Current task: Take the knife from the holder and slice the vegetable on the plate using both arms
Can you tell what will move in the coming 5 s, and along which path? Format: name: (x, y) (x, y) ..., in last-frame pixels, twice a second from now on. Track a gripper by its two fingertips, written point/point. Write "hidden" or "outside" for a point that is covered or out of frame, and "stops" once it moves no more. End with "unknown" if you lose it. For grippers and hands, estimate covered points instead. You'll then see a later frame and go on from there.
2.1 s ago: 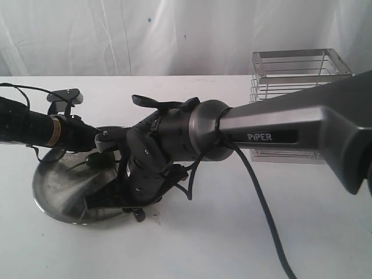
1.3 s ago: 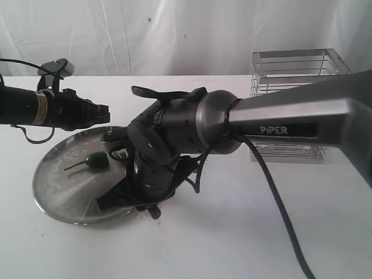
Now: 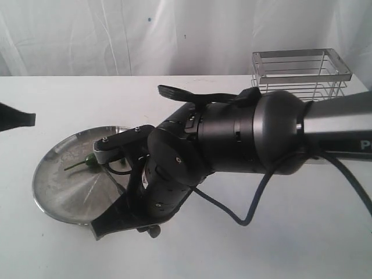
black knife: (129, 199) (117, 187) (120, 188) (112, 178) (112, 175) (116, 177) (117, 179) (116, 177) (117, 180) stops
robot's left gripper: (5, 115)/(8, 115) (23, 185)/(25, 187) (50, 208)/(52, 209) (63, 149)/(66, 149) (74, 143)/(76, 143) (74, 127)/(76, 127) (81, 128)/(82, 128) stops
robot's right gripper: (137, 226)/(148, 219) (128, 219)/(139, 212) (126, 217)/(137, 210) (118, 204)/(130, 197) (119, 206)/(131, 201) (116, 198)/(128, 195) (120, 209)/(131, 206) (113, 201)/(124, 198) (117, 206)/(128, 203) (113, 207)/(125, 204) (110, 207)/(122, 205)

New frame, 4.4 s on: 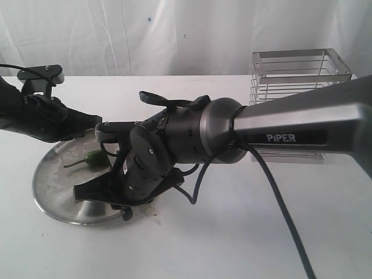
black knife: (117, 181) (116, 182) (115, 182) (115, 183) (114, 183) (111, 184) (111, 184) (111, 178) (109, 182) (109, 185) (109, 186)
robot's left gripper: (81, 130)/(83, 129) (81, 130)/(83, 129) (81, 130)/(83, 129) (84, 147)/(86, 146) (78, 129)/(80, 129) (85, 107)/(87, 107) (114, 122)/(116, 121) (113, 119)/(114, 119) (114, 125)/(115, 124) (114, 130)/(116, 130) (114, 136)/(115, 136)
robot's right gripper: (114, 208)/(126, 206) (111, 207)/(122, 205) (110, 207)/(122, 205) (108, 209)/(120, 207) (108, 209)/(120, 207) (109, 210)/(120, 208) (108, 210)/(120, 207) (107, 202)/(118, 201) (105, 208)/(116, 206) (102, 211)/(114, 210) (102, 211)/(114, 210)

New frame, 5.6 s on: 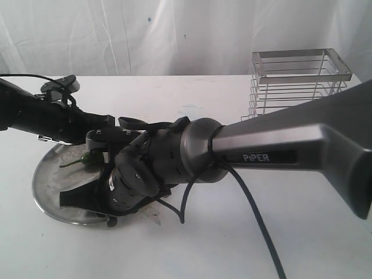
black knife: (109, 186) (109, 186) (110, 187) (112, 188) (113, 189) (113, 190) (115, 189) (117, 188) (117, 186) (119, 186) (121, 188)
green cucumber with stem: (90, 159) (90, 159) (90, 159) (90, 159) (91, 160) (91, 161) (91, 164) (91, 166) (90, 167) (89, 169) (85, 172)
robot's left gripper: (102, 136)/(104, 135) (96, 137)/(98, 136) (96, 147)/(98, 147) (95, 151)/(97, 150) (105, 144)/(106, 144) (105, 162)/(107, 161) (104, 169)/(106, 168) (110, 173)/(112, 172) (112, 174)/(113, 173) (107, 173)/(108, 172) (105, 182)/(106, 181)
robot's right gripper: (102, 211)/(114, 210) (102, 211)/(114, 210) (104, 213)/(115, 211) (104, 213)/(116, 211) (111, 217)/(122, 214) (111, 217)/(123, 214) (112, 217)/(124, 214) (130, 208)/(143, 204) (132, 209)/(145, 205) (125, 206)/(138, 203) (133, 210)/(148, 205)

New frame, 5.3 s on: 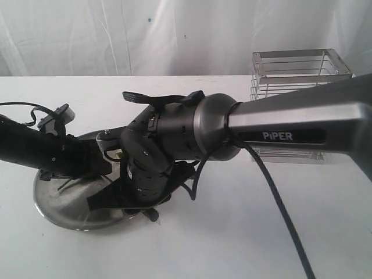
black knife: (123, 189) (129, 167) (131, 159) (127, 170) (126, 176) stops
green cucumber with stem: (83, 174) (71, 165) (63, 159) (65, 160) stops
cucumber slice: (120, 155) hidden hidden hidden (130, 158) stops
robot's left gripper: (107, 180)/(108, 179) (99, 134)/(101, 133) (93, 130)/(95, 130) (94, 131)/(96, 131) (95, 133)/(96, 132) (96, 138)/(97, 137) (98, 141)/(100, 141) (92, 146)/(94, 146) outside outside outside
robot's right gripper: (135, 206)/(150, 200) (131, 174)/(141, 171) (131, 173)/(141, 170) (126, 183)/(145, 177) (141, 153)/(149, 152) (271, 50)/(271, 50) outside outside outside outside outside

